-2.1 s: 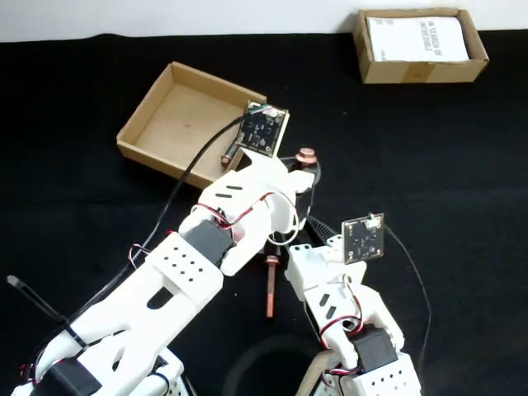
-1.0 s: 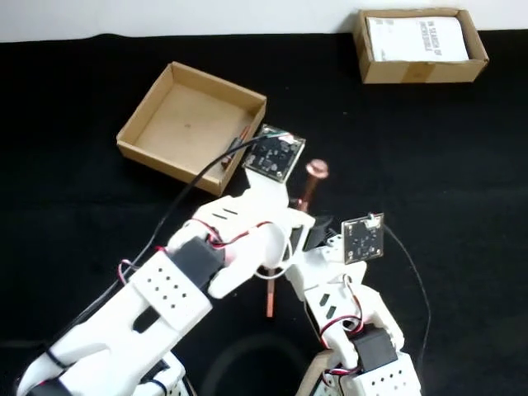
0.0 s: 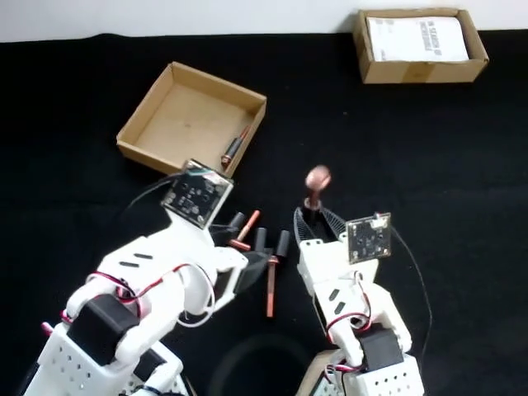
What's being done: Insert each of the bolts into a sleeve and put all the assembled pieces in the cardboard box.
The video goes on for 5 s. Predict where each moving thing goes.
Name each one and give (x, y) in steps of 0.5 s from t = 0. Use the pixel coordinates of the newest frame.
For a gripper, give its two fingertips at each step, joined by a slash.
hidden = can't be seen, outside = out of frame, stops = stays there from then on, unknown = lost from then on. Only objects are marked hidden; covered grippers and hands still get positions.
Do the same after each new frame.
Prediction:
copper bolt 1: (314, 199) (315, 219) (316, 167) hidden hidden hidden (192, 137) stops
black sleeve 1: (312, 215) (315, 214) (316, 160) hidden hidden hidden (186, 135) stops
left gripper: (237, 229)/(271, 253) (214, 224)/(250, 241) (143, 223)/(179, 221) (105, 224)/(129, 218) (104, 229)/(116, 230) stops
right gripper: (299, 209)/(321, 207) (302, 209)/(326, 209) (297, 156)/(322, 154) (239, 121)/(246, 108) (199, 140)/(202, 126) (182, 146)/(186, 129) (188, 149)/(195, 125) (212, 181)/(227, 161) (247, 227)/(268, 217) (265, 241)/(287, 233) (269, 245)/(290, 239)

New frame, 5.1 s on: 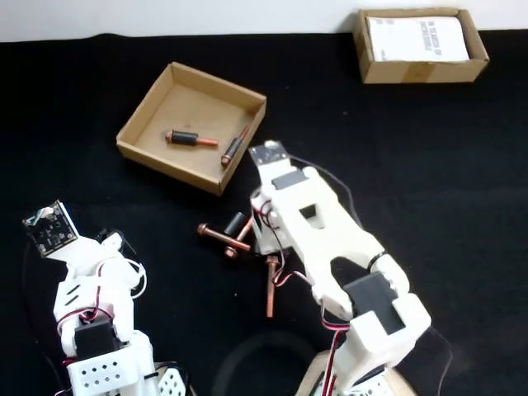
copper bolt 2: (271, 286) (271, 286) (271, 286) (271, 286) (271, 286) (271, 286) (271, 286) (266, 286) (256, 278) (268, 251) (280, 224)
black sleeve 2: hidden hidden hidden hidden (399, 248) (413, 249) (414, 249) (415, 249) (411, 249) (394, 247) (376, 246)
left gripper: (104, 229)/(116, 230) (104, 229)/(116, 230) (116, 251)/(127, 252) (153, 241)/(166, 241) (231, 257)/(247, 261) (246, 267)/(267, 273) (254, 266)/(276, 272) (255, 268)/(271, 272) (256, 260)/(267, 264) (269, 230)/(280, 234) (281, 200)/(293, 205)
right gripper: (270, 246)/(290, 240) (276, 243)/(290, 239) (314, 200)/(329, 197) (359, 230)/(376, 231) (385, 246)/(408, 253) (400, 244)/(421, 254) (402, 244)/(423, 254) (403, 244)/(423, 254) (399, 244)/(420, 254) (381, 244)/(403, 251) (363, 244)/(385, 249)

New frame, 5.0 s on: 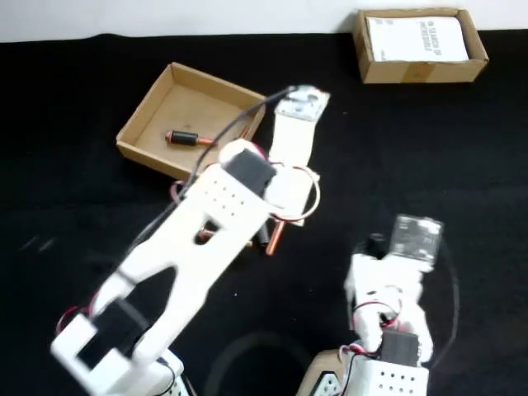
copper bolt 1: (191, 139) (191, 139) (191, 139) (191, 139) (191, 139) (191, 139) (191, 139) (191, 139) (191, 140) (190, 142) (181, 145)
black sleeve 1: (185, 138) (185, 138) (185, 138) (185, 138) (185, 138) (185, 138) (185, 138) hidden (185, 138) (182, 141) (174, 144)
copper bolt 2: (280, 224) (281, 199) (285, 193) (293, 187) (299, 186) (294, 205) (312, 214) (312, 178) hidden hidden hidden
black sleeve 2: (376, 246) (308, 233) (298, 212) (297, 212) (297, 212) (295, 211) (312, 211) (311, 171) hidden hidden hidden
left gripper: (281, 200)/(293, 205) (277, 177)/(292, 184) (280, 167)/(296, 177) (287, 162)/(303, 171) (291, 162)/(308, 171) (283, 185)/(302, 192) (268, 221)/(289, 231) (177, 211)/(197, 215) (92, 223)/(110, 220) (87, 242)/(105, 235) (100, 255)/(117, 248)
right gripper: (363, 244)/(385, 249) (296, 237)/(317, 232) (287, 219)/(306, 207) (287, 218)/(306, 208) (287, 218)/(305, 208) (286, 218)/(303, 208) (298, 208)/(321, 207) (286, 164)/(308, 161) (238, 135)/(245, 121) (211, 131)/(215, 117) (204, 129)/(207, 109)

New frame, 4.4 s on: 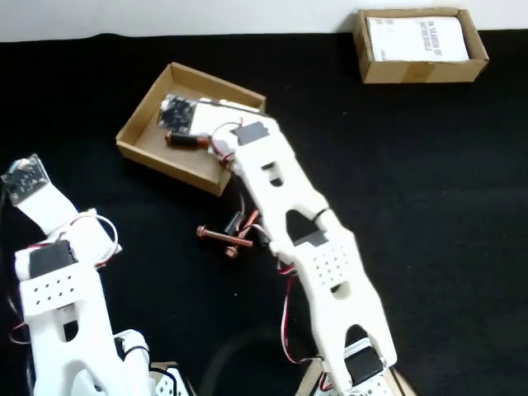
copper bolt 1: (191, 141) (183, 144) (178, 148) (181, 157) (181, 157) (181, 157) (181, 157) (181, 157) (181, 157) (181, 157) hidden
black sleeve 1: (184, 140) (176, 143) (171, 148) (172, 157) stops
copper bolt 2: hidden hidden hidden (212, 101) (211, 107) (209, 118) (212, 133) stops
black sleeve 2: hidden hidden hidden (206, 100) (204, 106) (202, 117) (205, 135) stops
left gripper: (85, 239)/(103, 233) (97, 252)/(114, 246) (106, 261)/(122, 254) (106, 261)/(123, 254) (106, 261)/(123, 254) (106, 261)/(123, 254) (106, 261)/(123, 255) (106, 262)/(123, 255) (106, 262)/(123, 256) (118, 249)/(139, 244) (163, 246)/(186, 241)
right gripper: (213, 132)/(216, 118) (205, 129)/(208, 111) (202, 135)/(210, 111) (250, 150)/(273, 139) (268, 231)/(290, 221) (257, 235)/(278, 226) (255, 237)/(274, 230) (253, 237)/(267, 231) (267, 231)/(281, 226) (287, 213)/(302, 209) (309, 218)/(324, 217)

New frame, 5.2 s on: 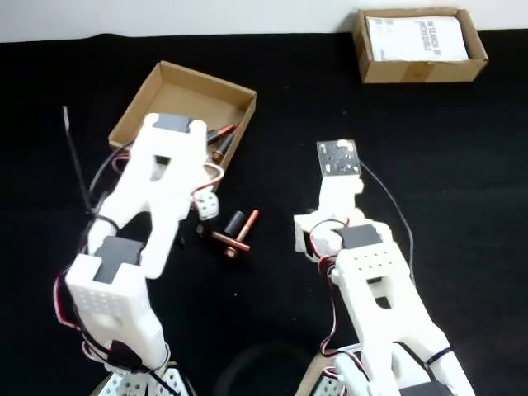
copper bolt 3: (223, 238) (223, 238) (223, 238) (220, 236) (202, 239) (219, 202) (206, 185) (212, 182) (239, 170) (266, 158) (270, 174)
black sleeve 3: hidden hidden hidden hidden hidden (323, 194) (307, 199) (292, 205) (285, 210) (278, 215) (277, 216)
copper bolt 4: (243, 234) (243, 234) (243, 234) (243, 234) (235, 243) stops
black sleeve 4: (235, 224) (235, 224) (233, 224) (218, 215) hidden (219, 203) (219, 202) hidden hidden hidden hidden
left gripper: (181, 244)/(205, 239) (196, 231)/(233, 229) (196, 233)/(230, 230) (188, 225)/(211, 223) (191, 224)/(203, 221) (212, 185)/(224, 184) (203, 164)/(216, 165) (207, 159)/(222, 162) (229, 148)/(246, 151) (252, 137)/(271, 140) (257, 152)/(275, 156)
right gripper: (318, 220)/(333, 220) (320, 232)/(336, 232) (321, 233)/(337, 233) (321, 233)/(337, 233) (322, 226)/(338, 228) (316, 210)/(334, 209) (294, 203)/(317, 200) (278, 208)/(303, 204) (272, 212)/(295, 207) (266, 216)/(288, 210) (266, 218)/(286, 210)

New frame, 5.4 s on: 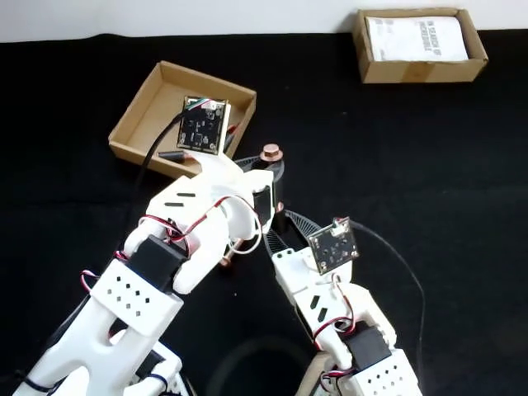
copper bolt 3: (276, 180) (276, 186) (285, 191) (294, 196) hidden hidden hidden hidden hidden hidden (197, 122)
black sleeve 3: (278, 216) (280, 217) (286, 206) (293, 196) hidden hidden hidden hidden hidden hidden (190, 122)
left gripper: (262, 158)/(281, 162) (263, 166)/(282, 169) (246, 180)/(261, 184) (228, 195)/(240, 199) (171, 209)/(183, 213) (87, 222)/(101, 226) (79, 252)/(90, 251) (84, 257)/(95, 254) stops
right gripper: (266, 218)/(286, 210) (268, 219)/(288, 210) (274, 207)/(295, 201) (279, 195)/(303, 192) (249, 174)/(267, 168) (194, 149)/(201, 135) (179, 143)/(184, 127) (168, 138)/(180, 117) (182, 161)/(193, 139) (201, 191)/(209, 168) (217, 215)/(222, 191)

